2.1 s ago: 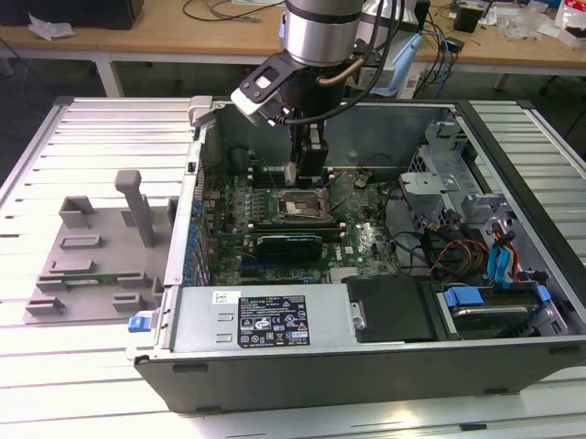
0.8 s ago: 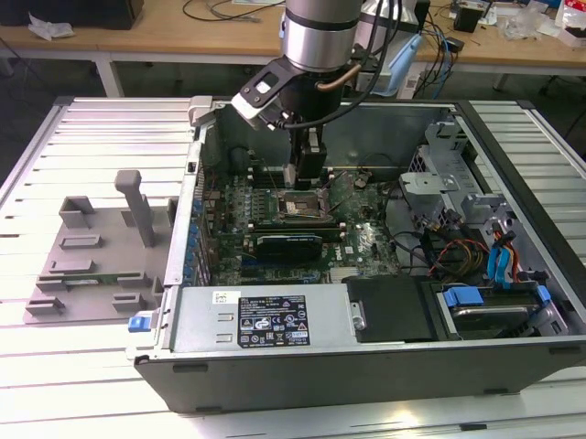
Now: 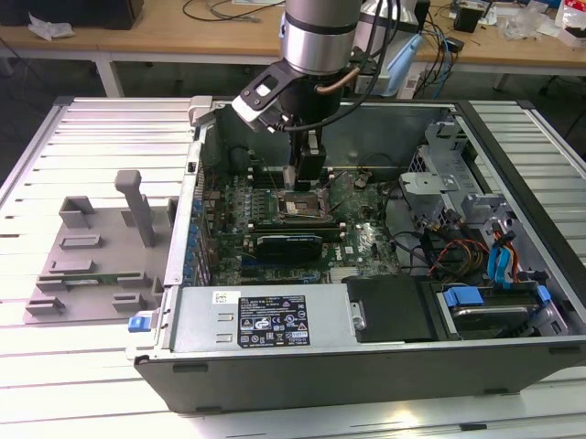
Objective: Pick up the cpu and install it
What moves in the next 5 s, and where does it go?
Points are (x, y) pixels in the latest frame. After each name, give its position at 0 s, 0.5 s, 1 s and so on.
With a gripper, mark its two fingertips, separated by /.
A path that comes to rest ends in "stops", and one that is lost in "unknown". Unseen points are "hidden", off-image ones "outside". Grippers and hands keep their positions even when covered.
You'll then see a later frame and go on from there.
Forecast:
square silver CPU: (301, 178) (301, 180) (300, 181) (300, 182) (300, 183) (300, 184) (300, 186) (300, 187) (300, 189) stops
gripper: (300, 204)/(296, 183) (300, 205)/(296, 184) (300, 206)/(296, 185) (300, 207)/(296, 186) (300, 209)/(296, 187) (299, 210)/(295, 189) (299, 210)/(295, 189) (299, 211)/(295, 191) (299, 213)/(295, 193) stops

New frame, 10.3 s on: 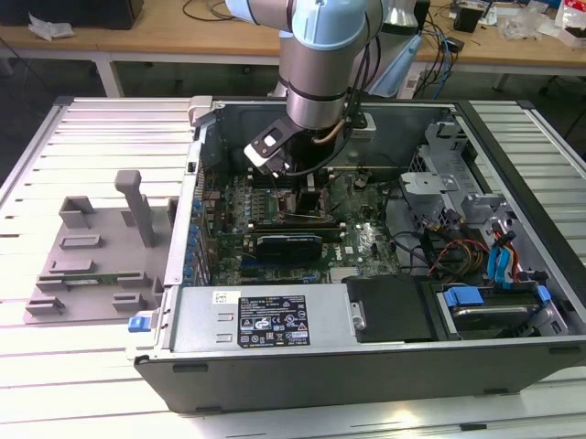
gripper: (301, 227)/(298, 207) (301, 227)/(298, 207) (301, 228)/(298, 205) (301, 227)/(298, 204) (301, 227)/(298, 204) (301, 227)/(298, 204) (301, 227)/(298, 204) (301, 224)/(298, 202) (299, 216)/(299, 213) (299, 217)/(299, 217) (300, 210)/(300, 210)

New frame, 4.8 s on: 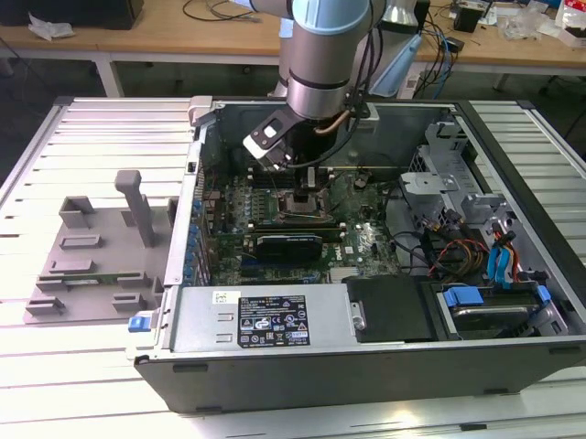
gripper: (300, 213)/(300, 213) (300, 208)/(300, 208) (301, 202)/(301, 202) (302, 192)/(302, 192) (303, 184)/(303, 183) (303, 182)/(303, 181) (303, 180)/(303, 180) (303, 180)/(303, 179) (304, 179)/(304, 179) (315, 179)/(315, 178) (329, 178)/(329, 178)

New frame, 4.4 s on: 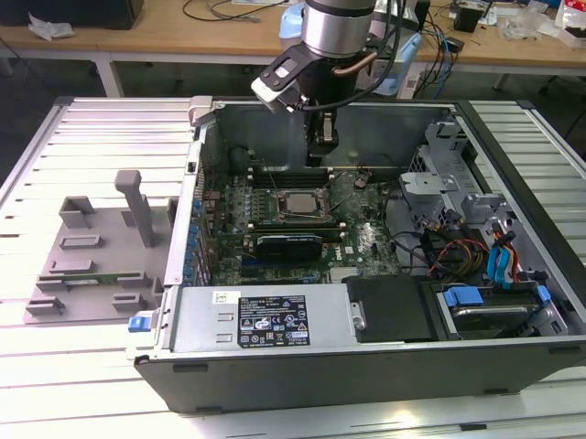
gripper: (312, 179)/(312, 179) (328, 178)/(328, 178) (335, 178)/(335, 178) (343, 178)/(343, 178) (348, 178)/(348, 178) (352, 178)/(352, 178) (355, 178)/(355, 178) (359, 178)/(359, 178) (364, 178)/(364, 178) (368, 178)/(367, 178) (372, 178)/(372, 178)

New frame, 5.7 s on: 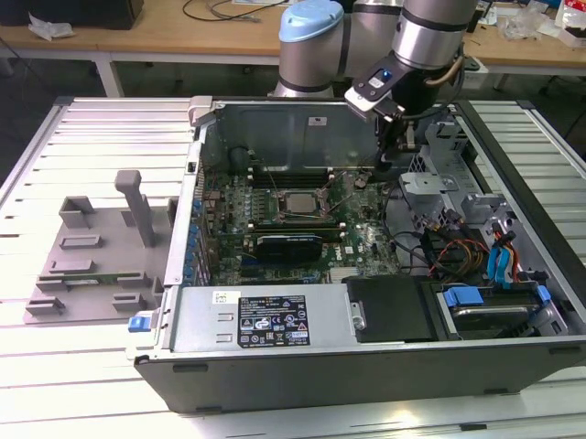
metal CPU socket retention frame: (338, 192) (338, 192) (338, 192) (337, 192) (337, 191) (335, 191) (333, 190) (328, 189) (315, 192) (306, 196) (303, 202)
gripper: (380, 182)/(380, 182) (367, 190)/(367, 190) (360, 197)/(360, 197) (356, 199)/(356, 198) (356, 199)/(356, 198) (355, 199)/(355, 198) (350, 199)/(349, 199) (343, 199)/(342, 199) (334, 200)/(334, 199) (326, 200)/(326, 200) (320, 200)/(320, 200)

